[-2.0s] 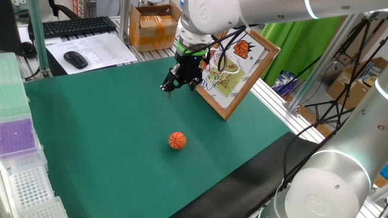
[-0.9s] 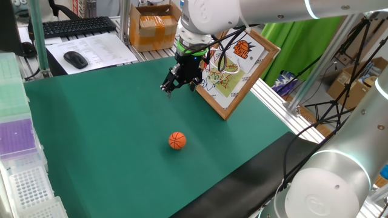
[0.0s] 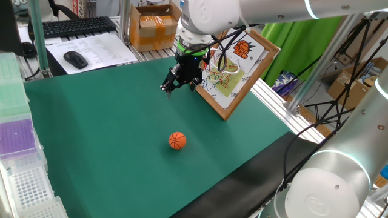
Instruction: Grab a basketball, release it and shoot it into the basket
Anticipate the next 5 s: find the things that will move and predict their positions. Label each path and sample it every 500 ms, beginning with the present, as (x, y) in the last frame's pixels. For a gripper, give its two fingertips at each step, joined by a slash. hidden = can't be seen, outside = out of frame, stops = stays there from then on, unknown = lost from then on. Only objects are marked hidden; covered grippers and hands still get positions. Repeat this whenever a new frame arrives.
gripper: (167, 97)/(191, 90) (167, 99)/(190, 93) (172, 105)/(184, 103) (181, 112)/(182, 112) (183, 116)/(183, 116) (179, 120)/(184, 119) (174, 126)/(186, 123) (167, 130)/(191, 125) (166, 135)/(190, 130) (163, 140)/(187, 135) (165, 143)/(184, 138)

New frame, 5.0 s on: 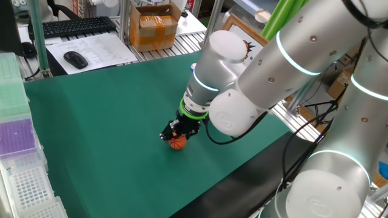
small orange basketball: (177, 140) (176, 141) (177, 141) (176, 138) (175, 129) (174, 113) (174, 98) (176, 86) (183, 73) (191, 68) (191, 68)
gripper: (164, 142)/(186, 138) (166, 143)/(184, 139) (168, 142)/(180, 139) (167, 140)/(179, 137) (168, 131)/(181, 129) (164, 117)/(177, 114) (165, 98)/(178, 96) (168, 85)/(181, 83) (174, 75)/(187, 73) (182, 71)/(194, 68) (182, 70)/(194, 67)

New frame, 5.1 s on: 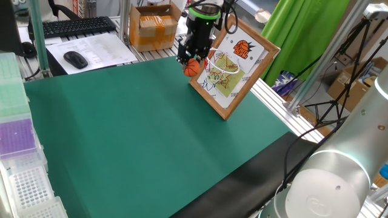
small orange basketball: (192, 68) (190, 67) (193, 65) (196, 62) (205, 57) (213, 48) (218, 44) (219, 51) (180, 92) (67, 144) (106, 139)
gripper: (183, 70)/(195, 67) (182, 69)/(195, 67) (182, 69)/(195, 68) (190, 63)/(203, 61) (201, 56)/(213, 53) (208, 50)/(218, 46) (213, 47)/(223, 43) (216, 47)/(226, 43) (215, 48)/(227, 43) (217, 48)/(222, 46) (216, 48)/(216, 48)

